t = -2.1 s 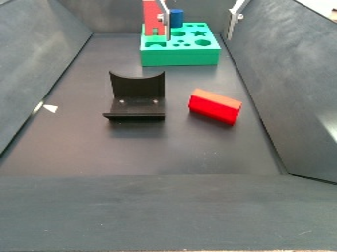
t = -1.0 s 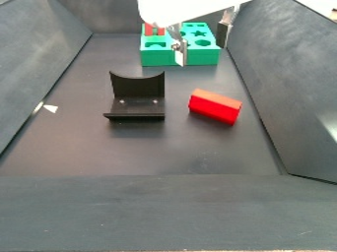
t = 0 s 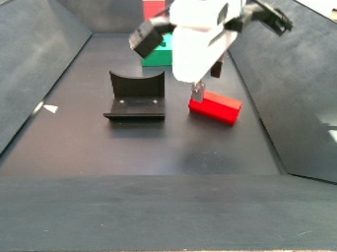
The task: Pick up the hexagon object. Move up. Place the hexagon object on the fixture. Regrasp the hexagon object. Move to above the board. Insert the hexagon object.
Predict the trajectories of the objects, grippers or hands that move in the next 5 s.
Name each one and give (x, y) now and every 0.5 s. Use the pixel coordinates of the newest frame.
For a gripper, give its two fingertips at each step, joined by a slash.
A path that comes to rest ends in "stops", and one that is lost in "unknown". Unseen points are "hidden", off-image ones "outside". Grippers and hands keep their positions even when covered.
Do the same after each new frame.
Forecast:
red hexagonal prism: (215, 107) (215, 107) (216, 106) (216, 108) (218, 100) (220, 81) (222, 59) (225, 37) (202, 33) (173, 34) (153, 33)
gripper: (198, 100)/(213, 79) (198, 117)/(212, 96) (202, 110)/(208, 100) (202, 111)/(209, 102) (202, 107)/(209, 98) (205, 86)/(212, 77) (209, 59)/(217, 51) (209, 35)/(219, 28) (182, 34)/(198, 29) (158, 32)/(177, 31) (139, 28)/(160, 29)

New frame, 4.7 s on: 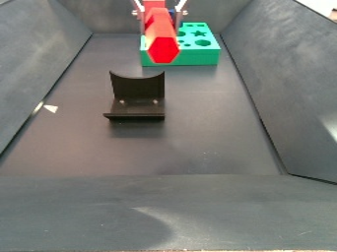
red hexagonal prism: (161, 35) (148, 32) (135, 29) (136, 53) (138, 77) (137, 81) (136, 85) (135, 88) stops
gripper: (149, 31)/(170, 31) (134, 26)/(155, 27) (124, 23)/(145, 24) (127, 33)/(147, 33) (128, 68)/(145, 67) (127, 80)/(144, 80) (116, 79)/(153, 78) (110, 55)/(151, 54) (107, 26)/(151, 24) (111, 8)/(154, 4) (111, 11)/(154, 5)

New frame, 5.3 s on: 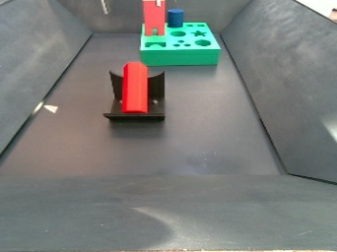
red hexagonal prism: (135, 88) (135, 88) (135, 88) (135, 88) (135, 88) (135, 88) (135, 88) (136, 87) (137, 80) (137, 56) (136, 25)
gripper: (110, 12)/(154, 6) (110, 11)/(156, 6) (110, 9)/(157, 6) (110, 6)/(157, 4) (114, 27)/(160, 23) (119, 59)/(160, 55) (121, 81)/(159, 77) (120, 86)/(158, 83) (130, 79)/(147, 78) (128, 54)/(148, 53) (126, 22)/(148, 22)

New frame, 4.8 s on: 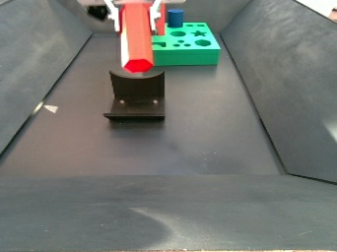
red hexagonal prism: (136, 37) (135, 6) (138, 0) hidden hidden hidden hidden hidden hidden (192, 1) (196, 8)
gripper: (127, 36)/(148, 35) (125, 2)/(149, 1) outside outside outside outside outside outside outside outside outside

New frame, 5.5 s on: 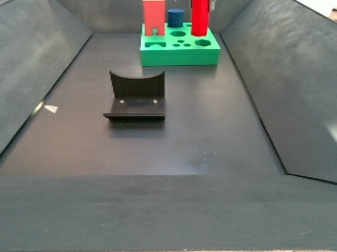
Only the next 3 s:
red hexagonal prism: (200, 14) (204, 21) (207, 24) (205, 25) (205, 25) (204, 26) (203, 28)
gripper: (195, 6)/(207, 8) (199, 15)/(210, 17) (201, 17)/(214, 18) (199, 19)/(211, 20) (198, 19)/(211, 20) (197, 20)/(210, 21) (196, 23)/(208, 24)

